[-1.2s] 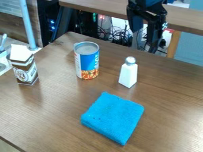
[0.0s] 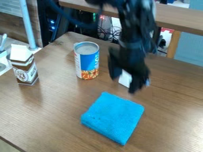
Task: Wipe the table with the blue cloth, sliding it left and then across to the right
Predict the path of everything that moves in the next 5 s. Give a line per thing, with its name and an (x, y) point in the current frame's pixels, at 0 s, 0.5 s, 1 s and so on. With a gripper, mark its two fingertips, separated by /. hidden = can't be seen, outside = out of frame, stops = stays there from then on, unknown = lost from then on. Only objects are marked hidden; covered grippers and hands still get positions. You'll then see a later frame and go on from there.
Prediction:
blue folded cloth: (113, 117) (113, 117) (113, 117) (111, 115) (97, 108) (73, 96) (61, 91) (62, 91) (92, 99) (128, 111) (155, 129)
black robot gripper: (114, 79)/(132, 93) (117, 104)/(133, 120) (116, 109)/(132, 124) (113, 109)/(130, 123) (98, 101)/(116, 112) (74, 91)/(91, 98) (62, 86)/(79, 92) (63, 86)/(79, 92) (93, 94)/(110, 103) (129, 106)/(146, 118) (156, 123)/(174, 139)

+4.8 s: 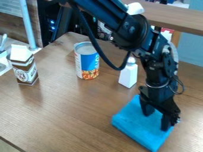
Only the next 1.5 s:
blue folded cloth: (145, 122) (166, 138) (174, 146) (162, 151)
black robot gripper: (147, 116)/(164, 130) (168, 133)/(186, 149) (177, 142)/(196, 151) (164, 128)/(184, 151)

